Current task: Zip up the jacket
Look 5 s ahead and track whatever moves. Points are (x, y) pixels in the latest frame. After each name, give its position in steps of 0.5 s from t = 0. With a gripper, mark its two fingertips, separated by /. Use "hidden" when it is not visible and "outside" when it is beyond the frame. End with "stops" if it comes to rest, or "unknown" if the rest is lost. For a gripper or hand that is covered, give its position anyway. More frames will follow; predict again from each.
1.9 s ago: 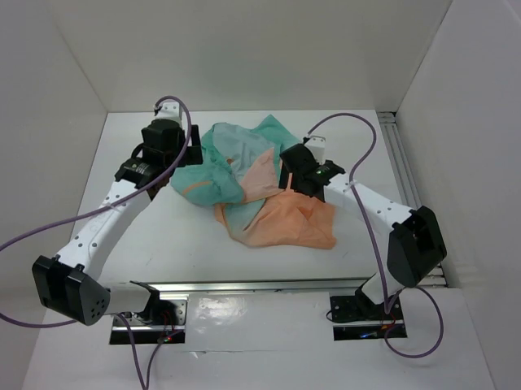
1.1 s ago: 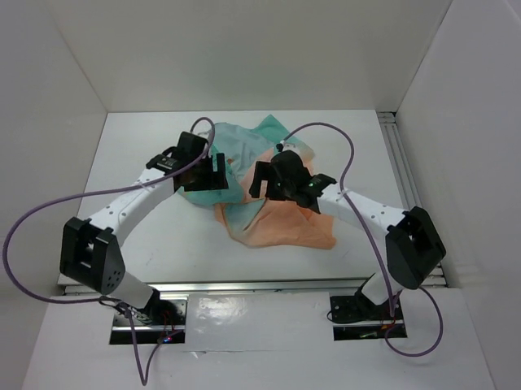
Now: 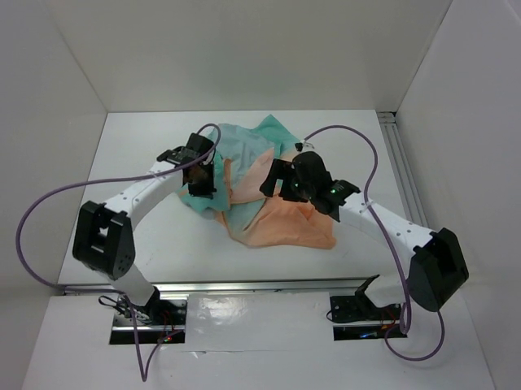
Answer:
robot's left gripper: (212, 196)/(212, 196) (206, 223)/(206, 223) (195, 221)/(208, 217) (178, 198)/(192, 192) (185, 189)/(199, 184) (213, 202)/(227, 202) (228, 204)/(241, 207) (234, 205)/(246, 208) (242, 206)/(258, 211) (242, 216)/(257, 221) (241, 224)/(250, 227)
robot's right gripper: (262, 188)/(285, 192) (232, 196)/(247, 199) (215, 206)/(228, 208) (212, 215)/(216, 215) (222, 239)/(222, 239) (231, 237)/(231, 237) (245, 242)/(247, 241) (268, 229)/(278, 228) (295, 214)/(306, 216) stops

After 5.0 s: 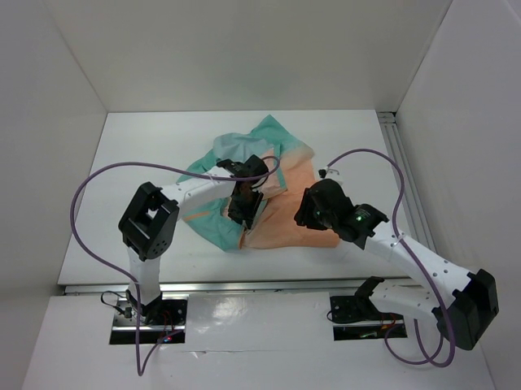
robot's left gripper: (241, 224)/(250, 227) (241, 224)/(253, 227) (235, 198)/(251, 199) (210, 201)/(229, 199) (207, 214)/(225, 209) (208, 222)/(224, 215) (209, 226)/(224, 218) (215, 225)/(233, 219) (215, 220)/(234, 214) (219, 216)/(238, 214) (216, 220)/(235, 218)
robot's right gripper: (296, 217)/(307, 218) (296, 217)/(307, 219) (278, 222)/(289, 223) (238, 223)/(255, 224) (228, 228)/(242, 229) (227, 223)/(234, 224) (226, 220)/(234, 221) (244, 210)/(254, 212) (273, 205)/(284, 208) (276, 212)/(287, 215) (279, 212)/(290, 215)

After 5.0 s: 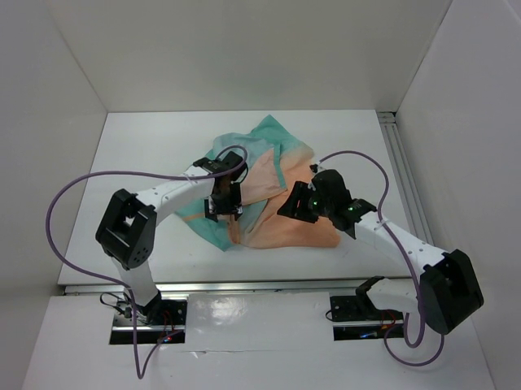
robot's left gripper: (217, 220)/(235, 218) (213, 220)/(233, 217) (214, 223)/(233, 220) (216, 224)/(232, 221) (209, 231)/(225, 228) (212, 230)/(221, 228) (216, 223)/(224, 221) (216, 220)/(224, 217) (215, 220)/(225, 216) (218, 223)/(230, 217) (223, 223)/(232, 218)
robot's right gripper: (278, 211)/(290, 215) (278, 213)/(290, 216) (278, 214)/(290, 217) (282, 213)/(293, 216) (283, 215)/(294, 218) (282, 216)/(293, 219) (243, 229)/(254, 227) (220, 236)/(231, 230) (222, 230)/(222, 230) (219, 234)/(219, 234) (222, 237)/(222, 237)

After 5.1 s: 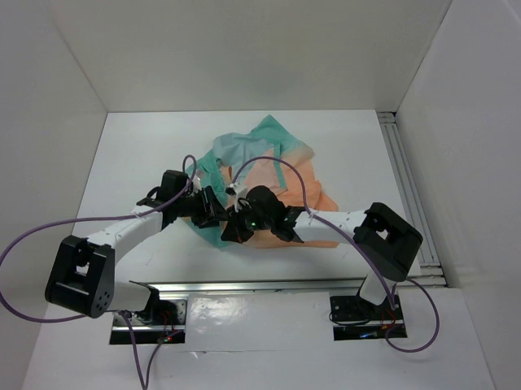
robot's left gripper: (224, 222)/(231, 217) (223, 218)/(225, 217) (218, 220)/(222, 216) (218, 217)/(219, 215) (218, 216)/(218, 216) (220, 217)/(221, 217) (226, 214)/(226, 214) (225, 214)/(226, 214) (226, 213)/(226, 213) (226, 213)/(226, 213) (218, 214)/(228, 207)
robot's right gripper: (222, 238)/(222, 238) (222, 239)/(222, 239) (224, 242)/(224, 242) (225, 243)/(225, 243) (226, 242)/(226, 242) (225, 242)/(228, 240) (219, 233)/(223, 230) (219, 225)/(227, 221) (221, 225)/(229, 221) (222, 225)/(224, 224) (228, 228)/(228, 228)

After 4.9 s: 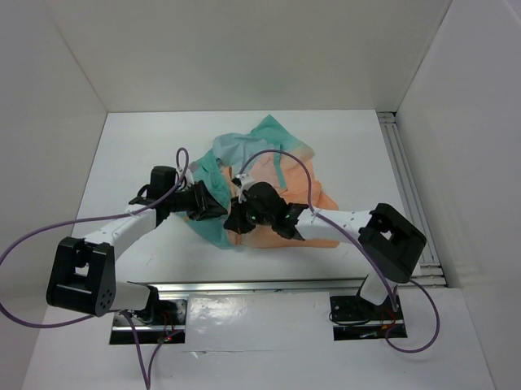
robot's left gripper: (222, 213)/(226, 210) (217, 217)/(225, 211) (221, 223)/(226, 220) (226, 223)/(228, 222) (227, 220)/(228, 220) (233, 204)/(233, 203) (235, 205)/(235, 205) (237, 201)/(237, 201) (235, 180)/(235, 180) (232, 182)/(232, 182) (230, 184)/(231, 184)
robot's right gripper: (225, 225)/(225, 225) (231, 229)/(231, 229) (231, 227)/(231, 227) (232, 227)/(232, 227) (231, 226)/(232, 226) (253, 196)/(261, 194) (256, 199)/(268, 199) (289, 166)/(303, 171) (277, 163)/(288, 165) (278, 189)/(287, 192) (283, 186)/(283, 186)

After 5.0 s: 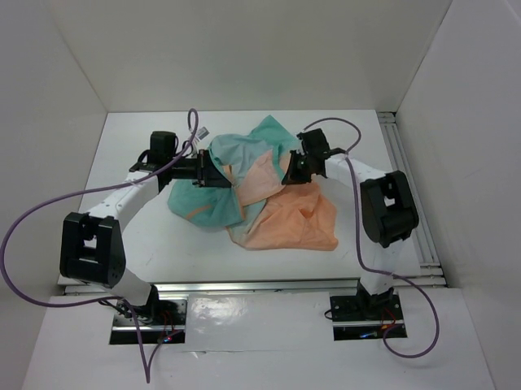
teal and orange jacket: (256, 187) (258, 186) (266, 187) (262, 191) stops
robot's left gripper: (230, 184)/(230, 184) (216, 172)/(216, 171) (213, 169)/(214, 169) (212, 173)/(212, 173) stops
robot's right gripper: (284, 183)/(284, 183) (340, 145)/(340, 145) (341, 143)/(341, 143) (259, 194)/(259, 194) (252, 190)/(261, 187) (251, 197)/(263, 190) (254, 195)/(265, 188) (253, 195)/(264, 188) (252, 197)/(259, 193) (252, 195)/(252, 195) (267, 186)/(267, 185)

